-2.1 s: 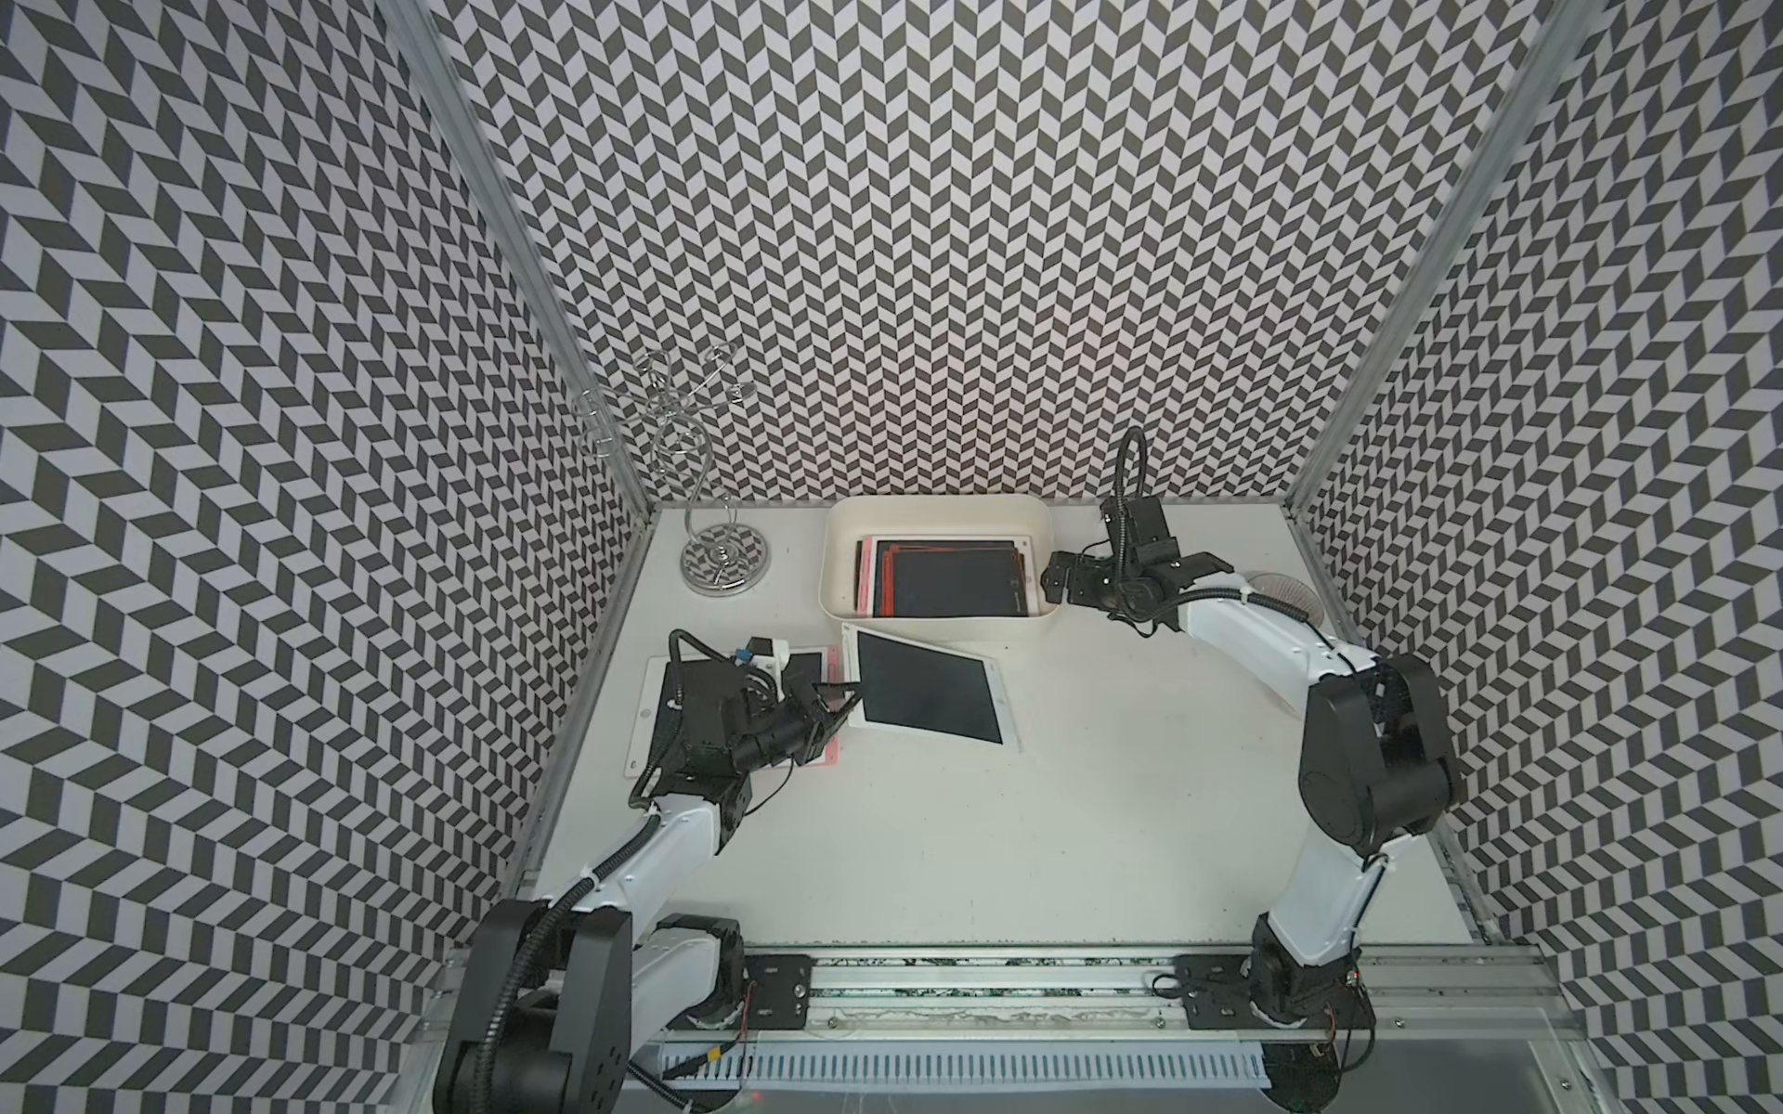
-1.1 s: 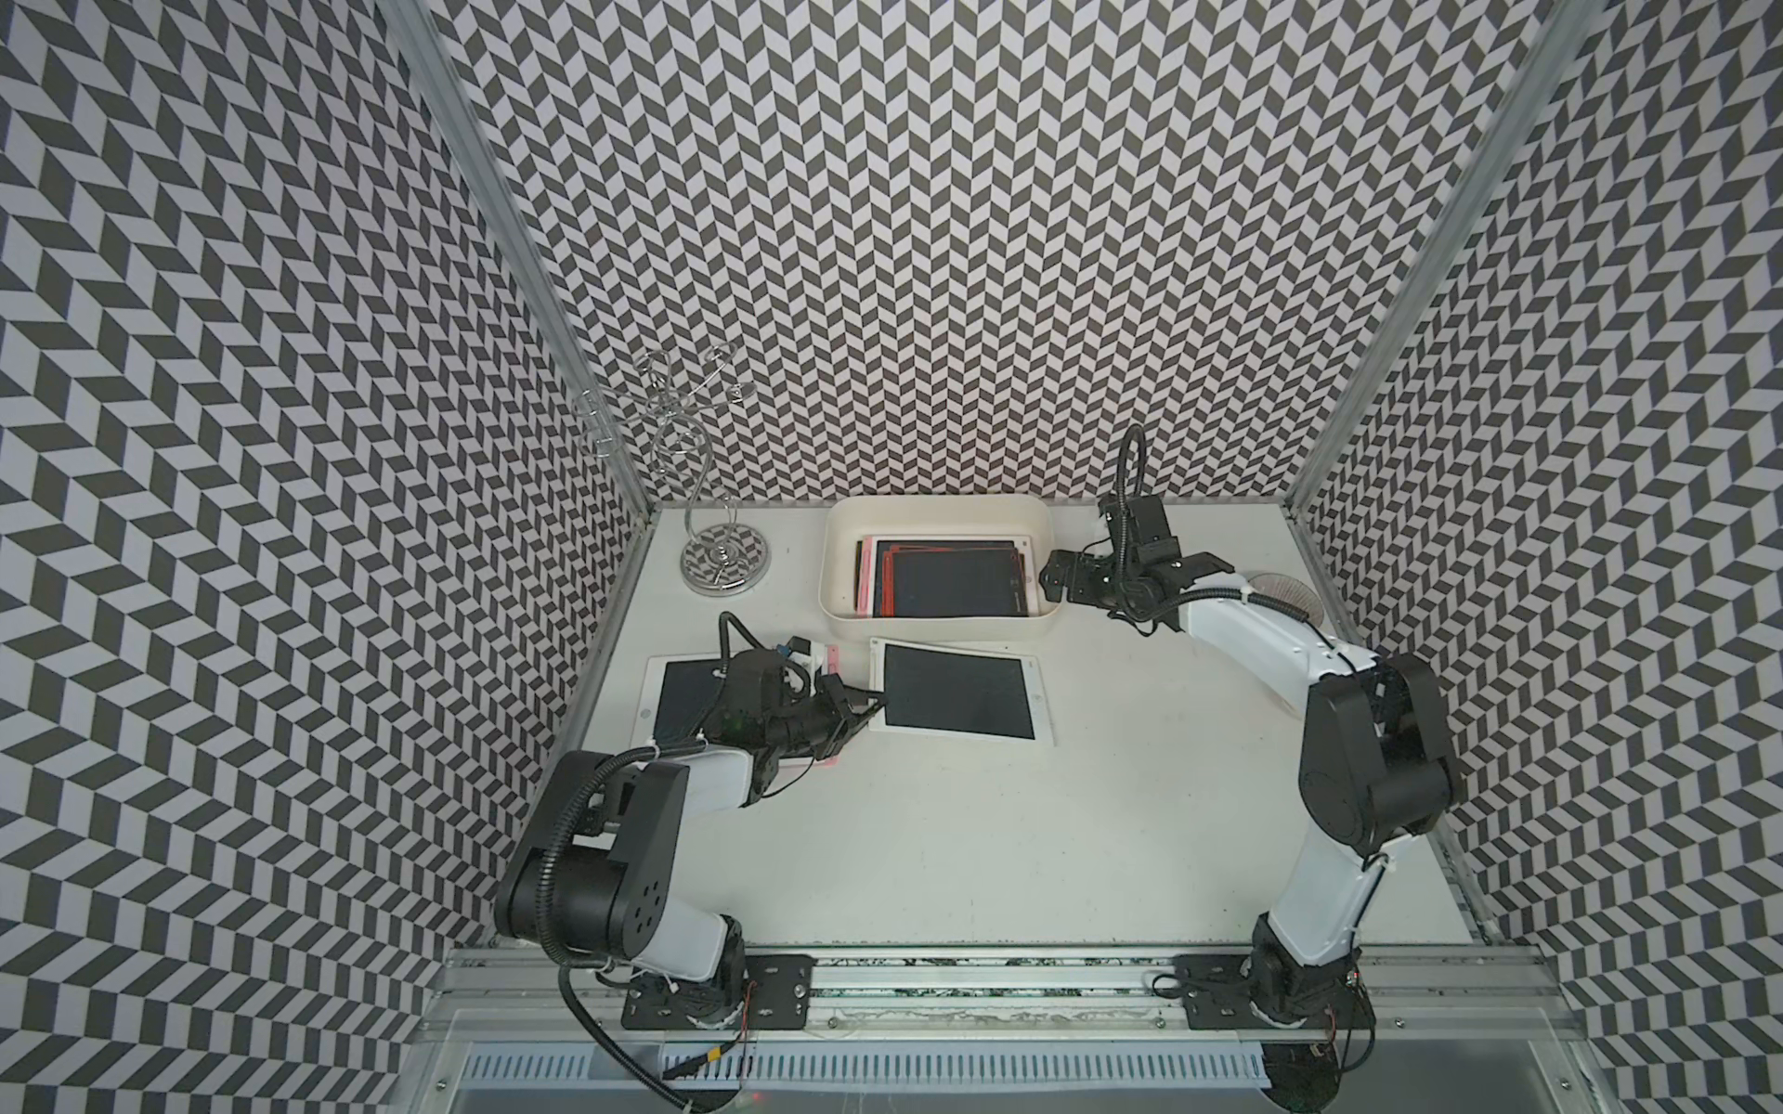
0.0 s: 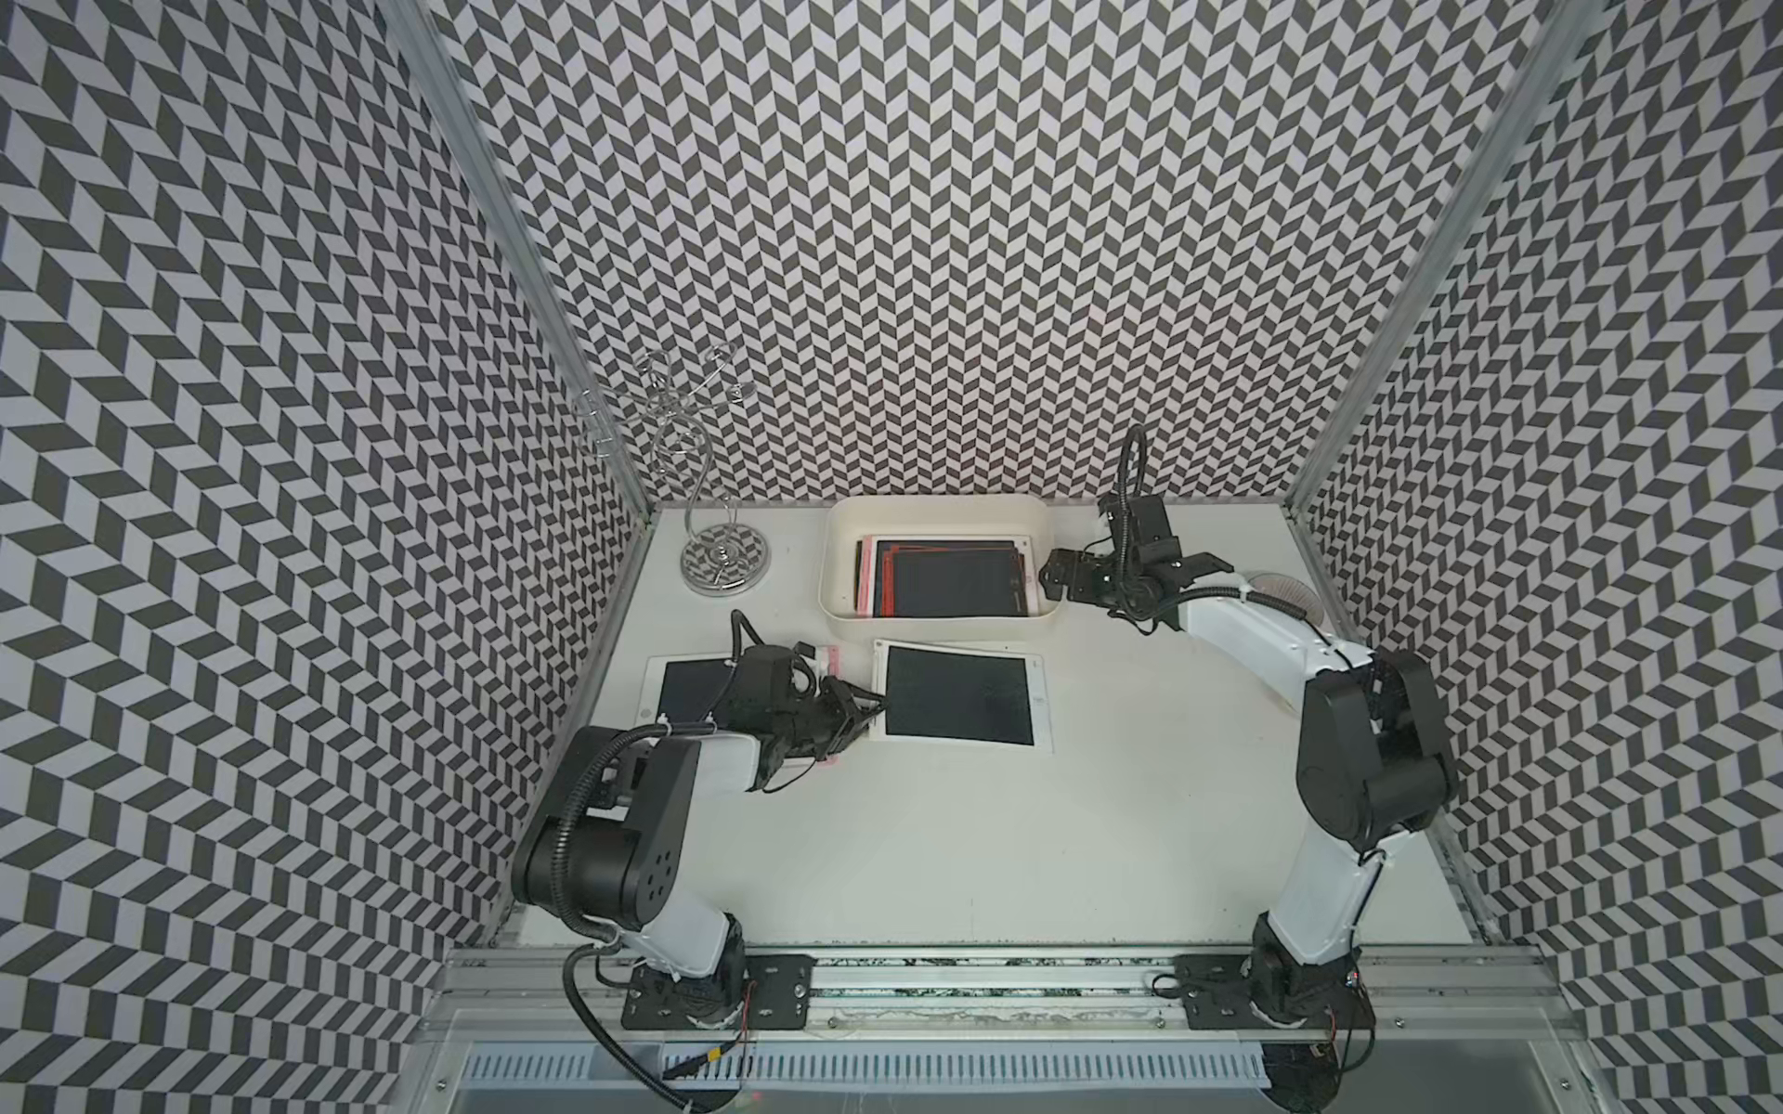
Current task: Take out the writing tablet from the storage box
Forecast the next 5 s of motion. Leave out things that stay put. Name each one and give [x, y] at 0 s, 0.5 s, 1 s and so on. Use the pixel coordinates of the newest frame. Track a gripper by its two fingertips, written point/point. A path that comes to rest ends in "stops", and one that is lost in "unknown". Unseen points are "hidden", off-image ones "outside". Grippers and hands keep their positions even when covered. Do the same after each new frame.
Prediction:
red-framed writing tablet: [950, 582] [950, 582] [950, 582] [950, 582] [950, 582] [950, 582] [950, 582] [919, 584] [906, 585] stops
robot's left gripper: [882, 713]/[889, 702] [873, 711]/[886, 694] [848, 691]/[888, 658] [826, 643]/[878, 621] [786, 602]/[845, 586] [801, 595]/[841, 585] [815, 590]/[836, 586] stops
robot's right gripper: [1043, 575]/[1101, 584] [1044, 574]/[1102, 583] [1043, 572]/[1100, 581] [1036, 554]/[1092, 560] [966, 546]/[1026, 547] [972, 561]/[1031, 565] [971, 562]/[1029, 565] [965, 571]/[1020, 572] [936, 571]/[983, 575] [930, 572]/[974, 578] [929, 562]/[971, 566]

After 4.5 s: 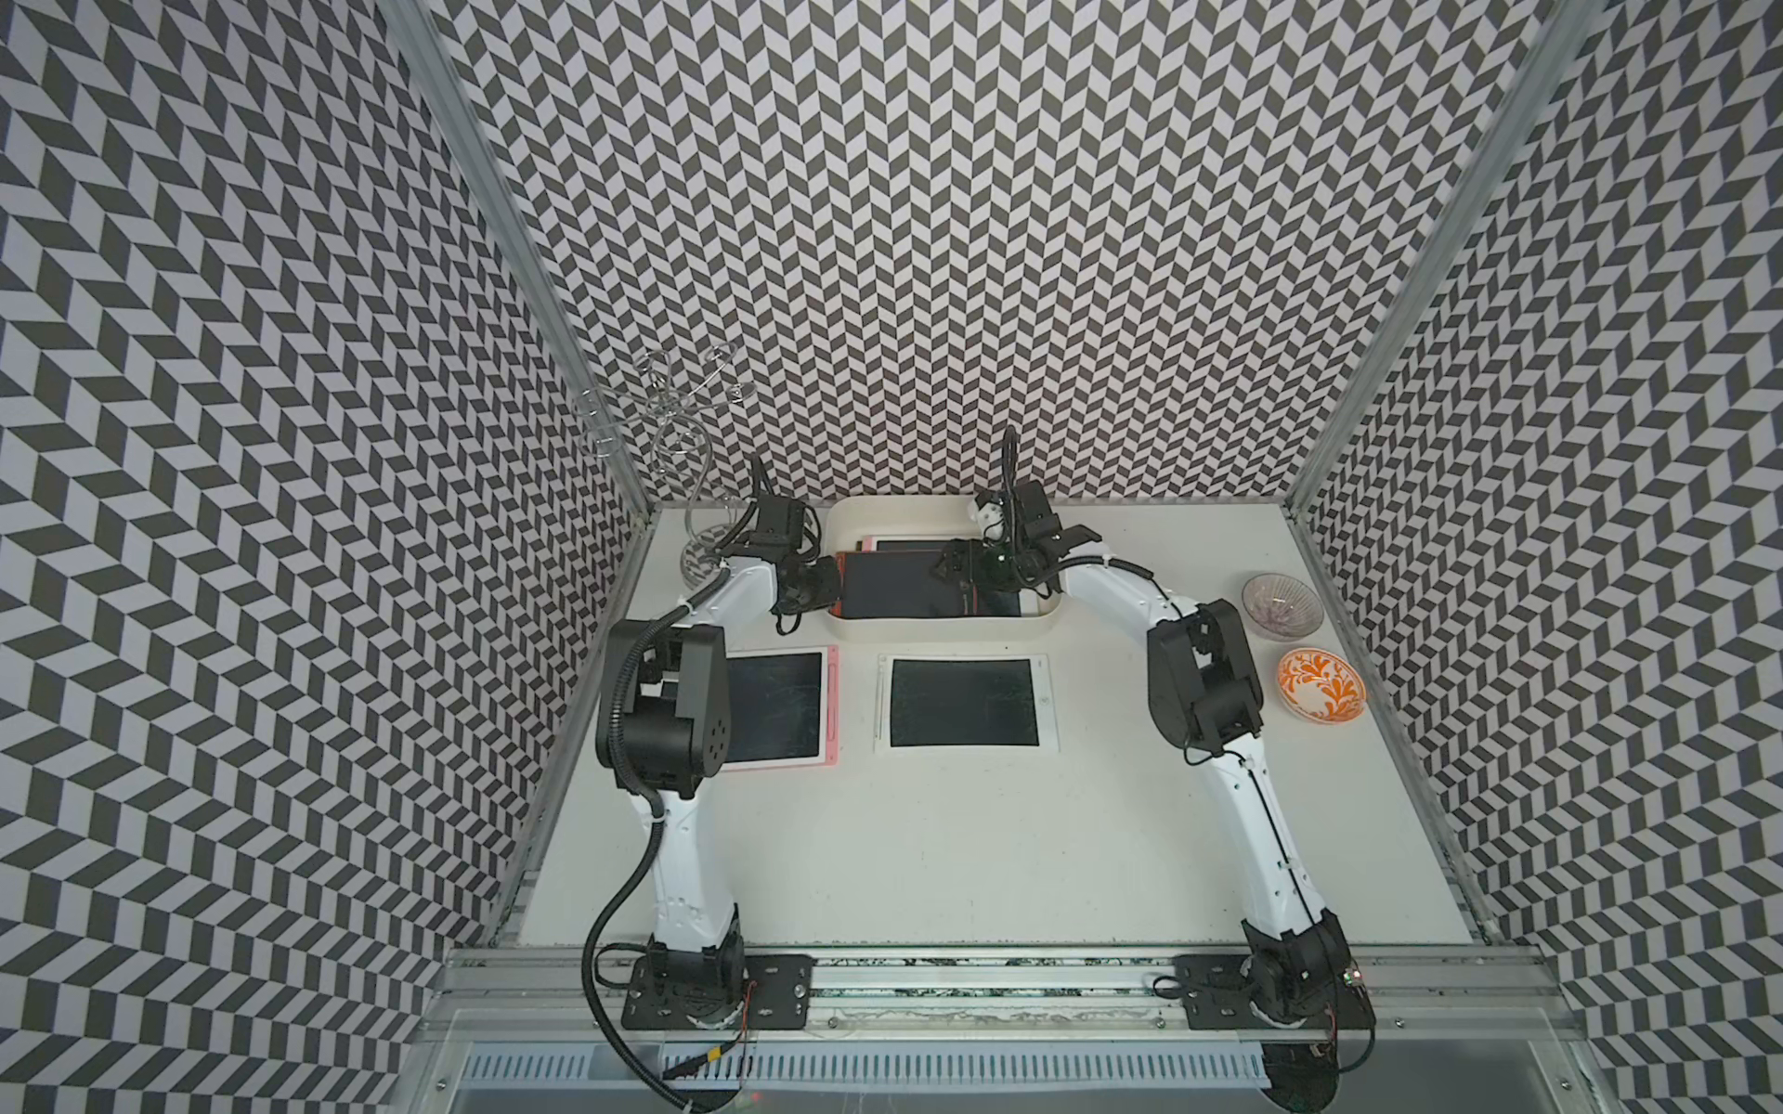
red-framed writing tablet: [905, 582] [904, 579] [903, 575] [901, 569] [898, 566] [909, 559] [923, 549] [933, 568] [895, 656] [843, 741] [812, 782]
robot's left gripper: [826, 594]/[837, 592] [826, 594]/[837, 592] [826, 594]/[837, 592] [826, 594]/[837, 592] [826, 594]/[837, 592] [826, 595]/[837, 592] [817, 590]/[848, 583] [790, 552]/[848, 536] [768, 571]/[830, 549] [765, 601]/[827, 580] [774, 609]/[834, 588]
robot's right gripper: [930, 572]/[974, 578] [929, 562]/[971, 566] [928, 553]/[966, 557] [924, 555]/[953, 561] [937, 571]/[949, 576] [949, 558]/[951, 559] [970, 546]/[972, 548] [987, 563]/[989, 565] [953, 662]/[954, 663] [901, 745]/[904, 747] [868, 789]/[871, 791]

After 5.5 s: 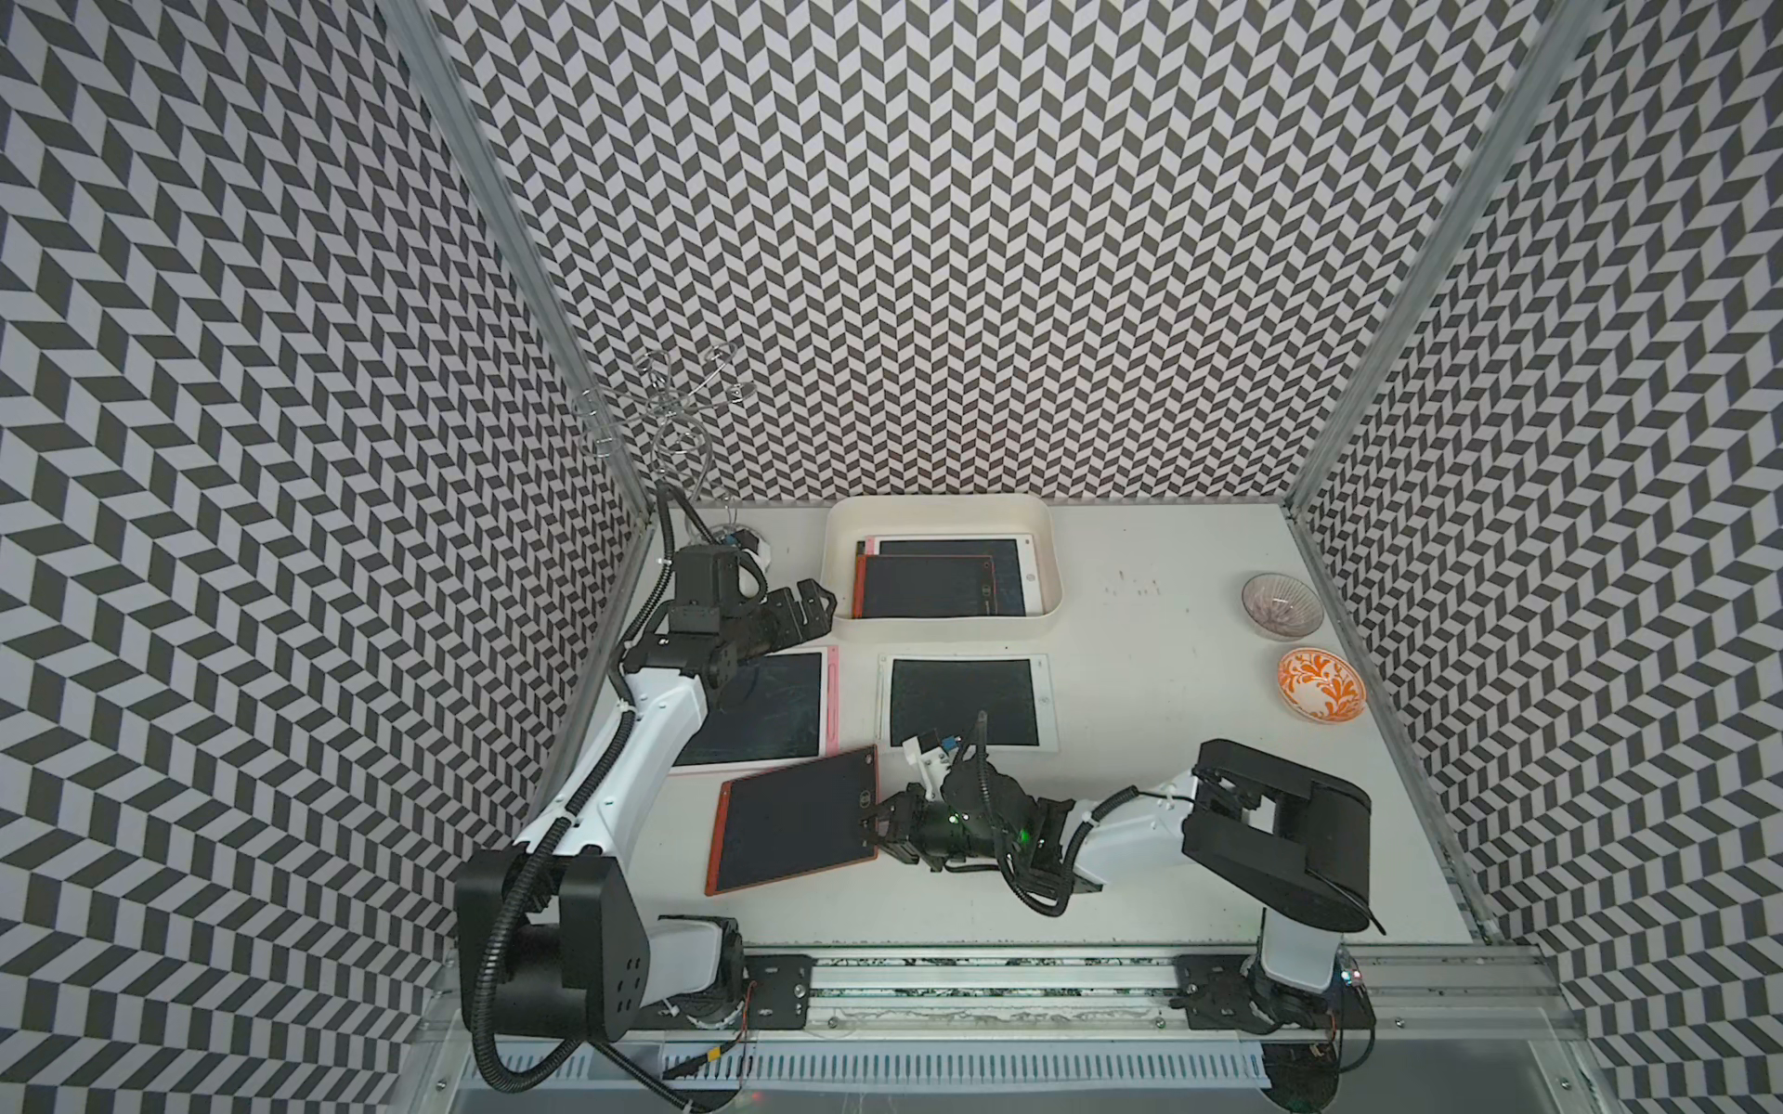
red-framed writing tablet: [794, 819] [775, 819] [763, 822] stops
robot's left gripper: [775, 620]/[833, 600] [775, 624]/[831, 604] [773, 626]/[827, 605] [772, 626]/[826, 604] [768, 625]/[822, 604] [765, 627]/[818, 604] [758, 622]/[813, 601] [796, 541]/[855, 527] [839, 549]/[894, 534] [849, 560]/[902, 546] [856, 576]/[908, 562]
robot's right gripper: [850, 827]/[853, 829] [822, 824]/[834, 836] [798, 824]/[826, 847] [780, 828]/[818, 849] [778, 837]/[826, 856] [791, 824]/[852, 840] [838, 730]/[900, 742] [994, 541]/[1053, 553] [1015, 539]/[1060, 541] [1020, 561]/[1063, 561] [1035, 557]/[1061, 556]

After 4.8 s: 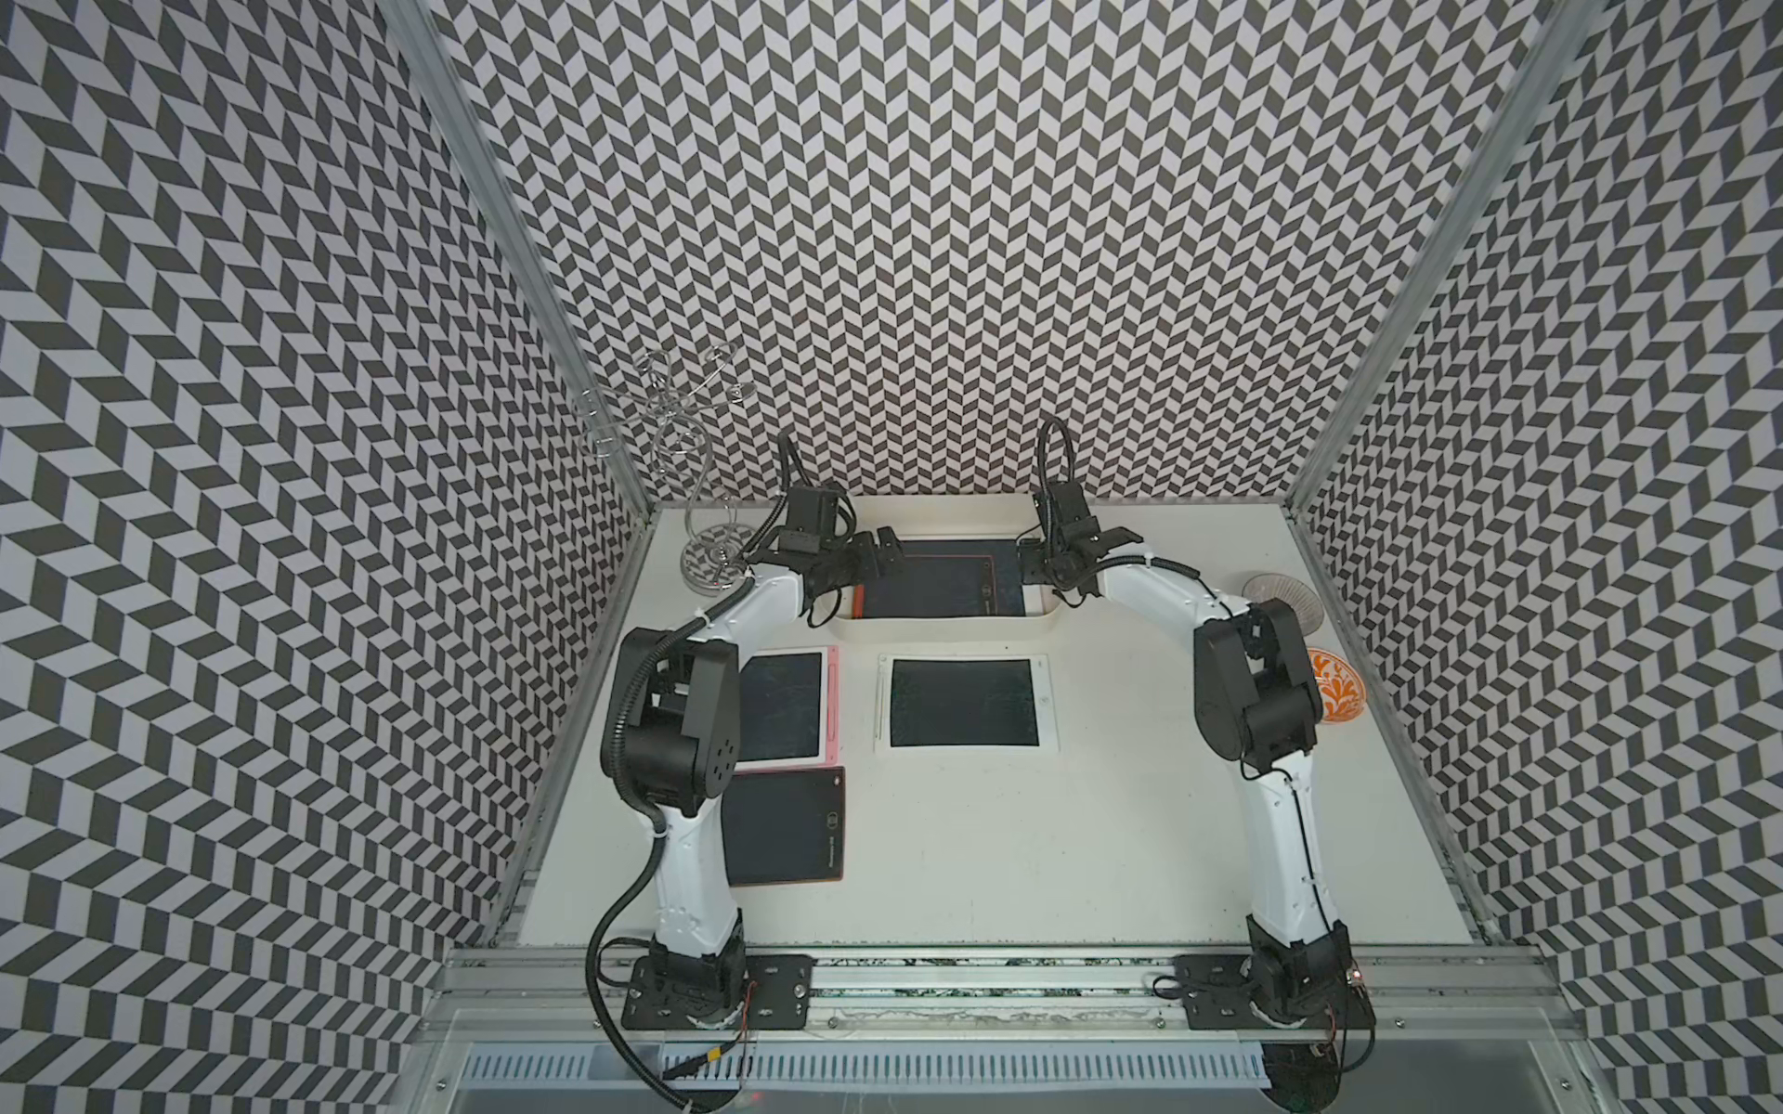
red-framed writing tablet: [925, 585] [925, 585] [925, 585] [926, 585] [934, 585] [961, 584] [977, 582] stops
robot's left gripper: [851, 564]/[904, 550] [857, 577]/[910, 563] [859, 583]/[912, 570] [855, 575]/[908, 566] [864, 581]/[918, 573] [902, 582]/[956, 575] [916, 585]/[970, 580] [902, 585]/[956, 580] [897, 583]/[950, 577] [911, 580]/[964, 574] [924, 582]/[975, 572]
robot's right gripper: [1027, 561]/[1063, 560] [1044, 557]/[1059, 556] stops

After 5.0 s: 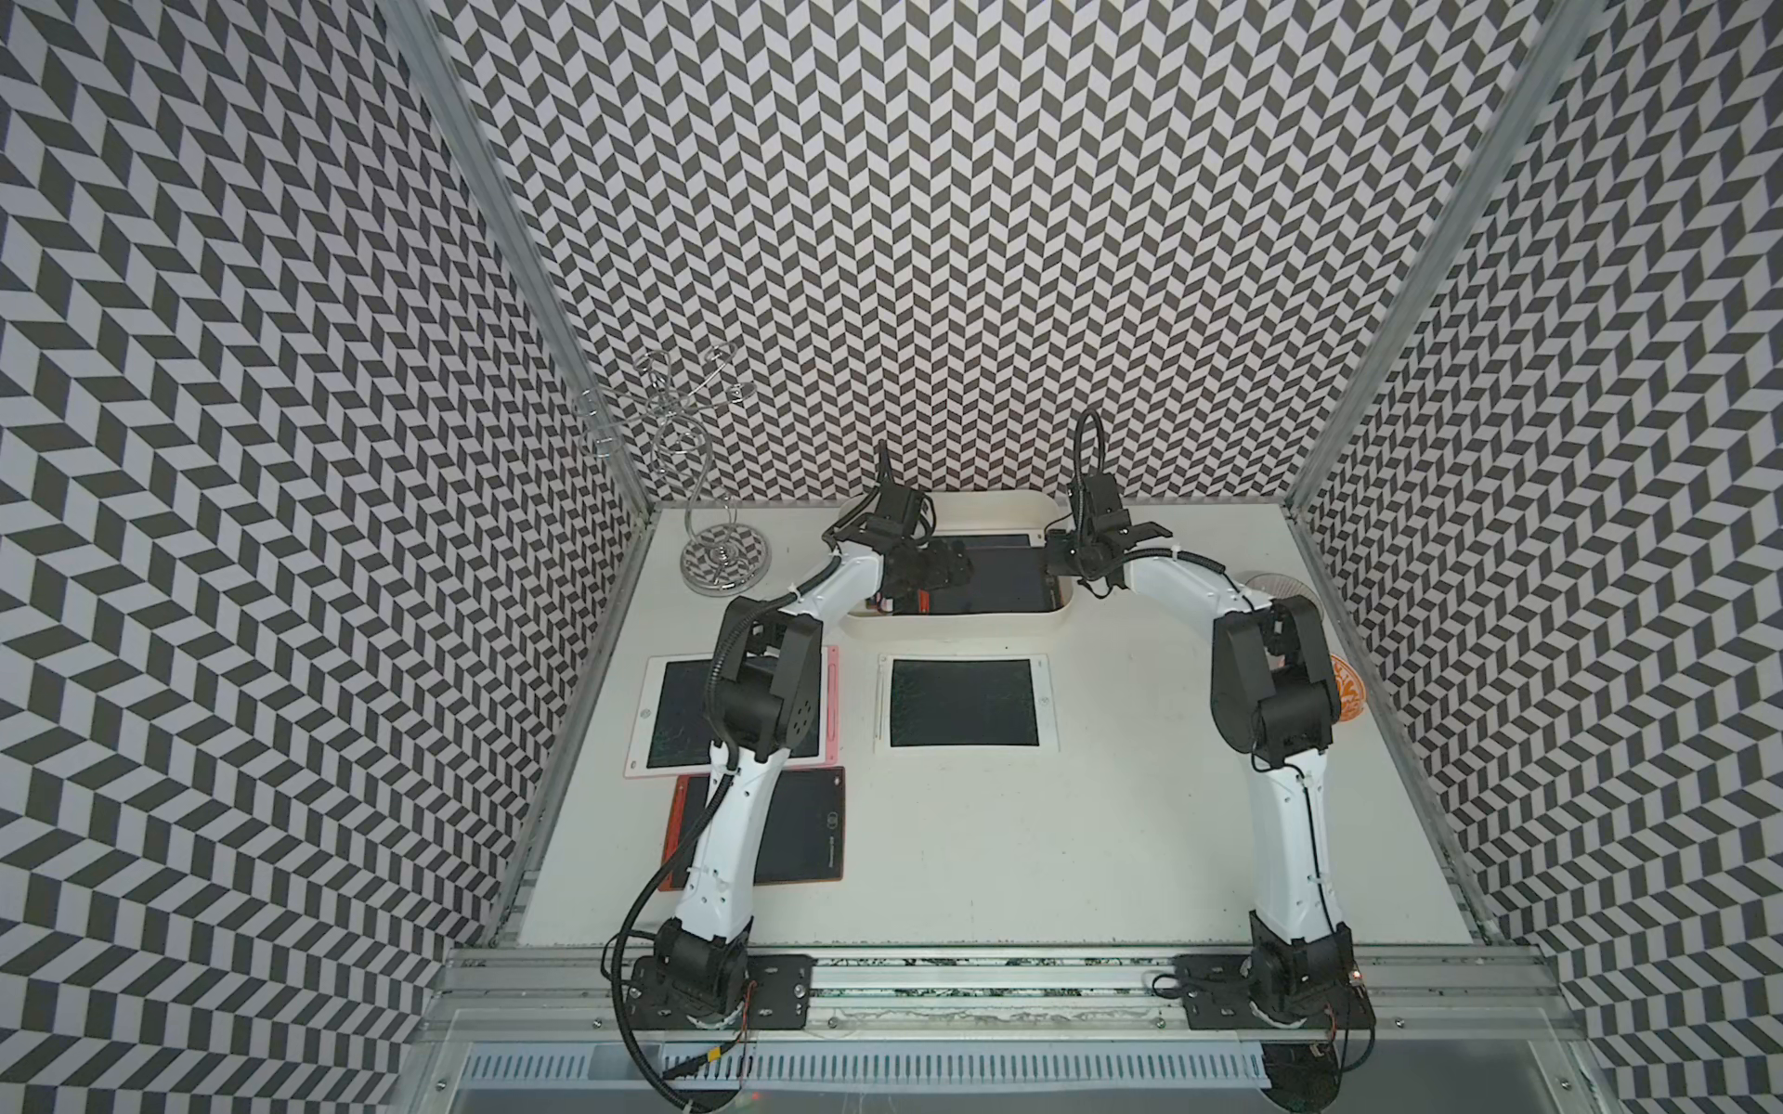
red-framed writing tablet: [989, 579] [992, 579] [1000, 571] [994, 568] [987, 566] [990, 562] [992, 559] [989, 558] [975, 563] [961, 568] [953, 600]
robot's left gripper: [924, 582]/[975, 571] [928, 585]/[974, 563] [942, 562]/[984, 537] [966, 571]/[1005, 547] [933, 562]/[973, 539] [937, 558]/[960, 545] [942, 556]/[949, 552] [946, 548]/[947, 547] [938, 519]/[939, 519] [910, 530]/[911, 529] [896, 600]/[896, 600]
robot's right gripper: [1058, 554]/[1060, 554] [1060, 554]/[1062, 554] [1063, 553]/[1066, 553] [1054, 556]/[1056, 556] [1054, 556]/[1056, 556] [1054, 556]/[1056, 556] [1054, 556]/[1057, 557] [1055, 558]/[1057, 558] [1050, 562]/[1063, 563] [1040, 534]/[1102, 541] [1057, 547]/[1122, 554]

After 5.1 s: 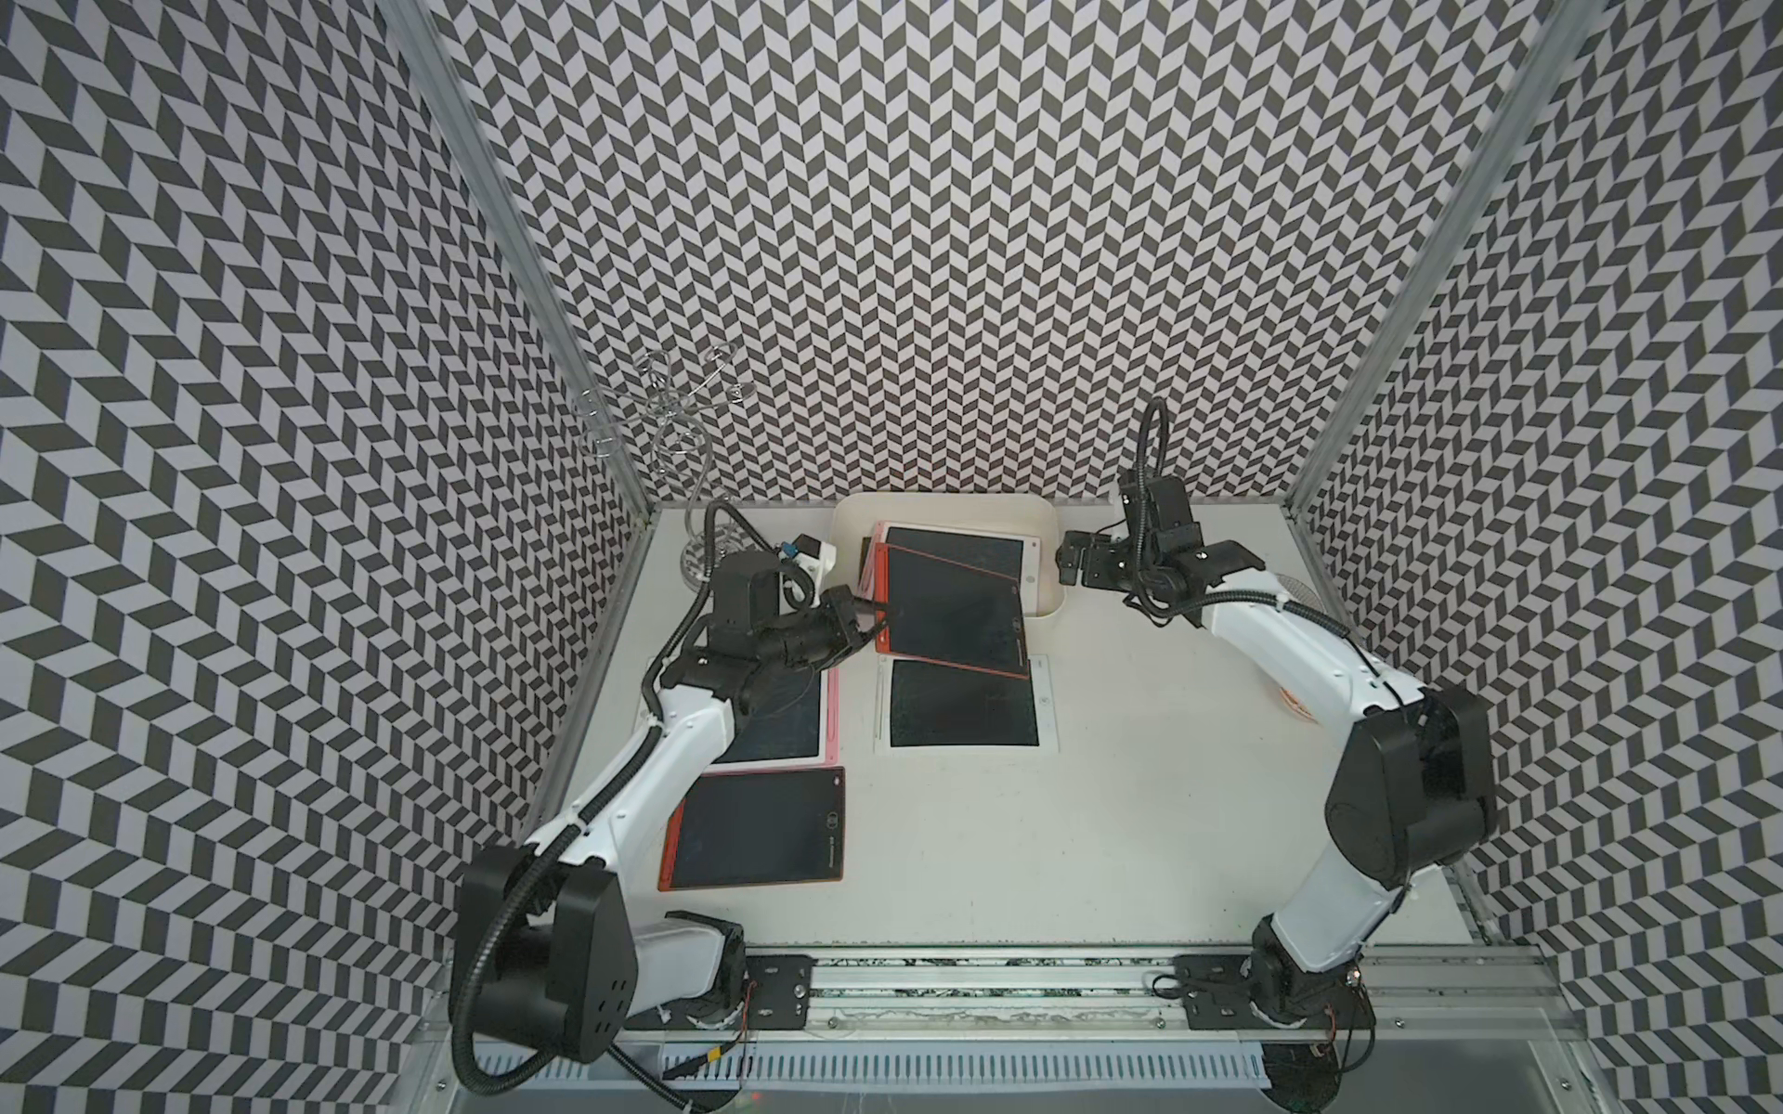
red-framed writing tablet: [953, 610] [957, 685] [960, 760] [965, 792] [969, 809] stops
robot's left gripper: [894, 613]/[895, 612] [884, 711]/[884, 711] [896, 773]/[897, 773] [903, 793]/[904, 792] [900, 814]/[901, 813] [892, 820]/[900, 811] [883, 833]/[895, 821] [876, 818]/[899, 798] [858, 781]/[903, 751] [865, 656]/[920, 636] [843, 560]/[906, 550]
robot's right gripper: [1058, 556]/[1123, 564] [1050, 600]/[1116, 607] [1056, 621]/[1121, 629] [1057, 624]/[1122, 631] [1056, 625]/[1122, 632] [1055, 627]/[1120, 634] [1054, 630]/[1118, 637] [1051, 624]/[1116, 631] [1052, 601]/[1117, 607] [1055, 574]/[1122, 580] [1085, 539]/[1142, 546]

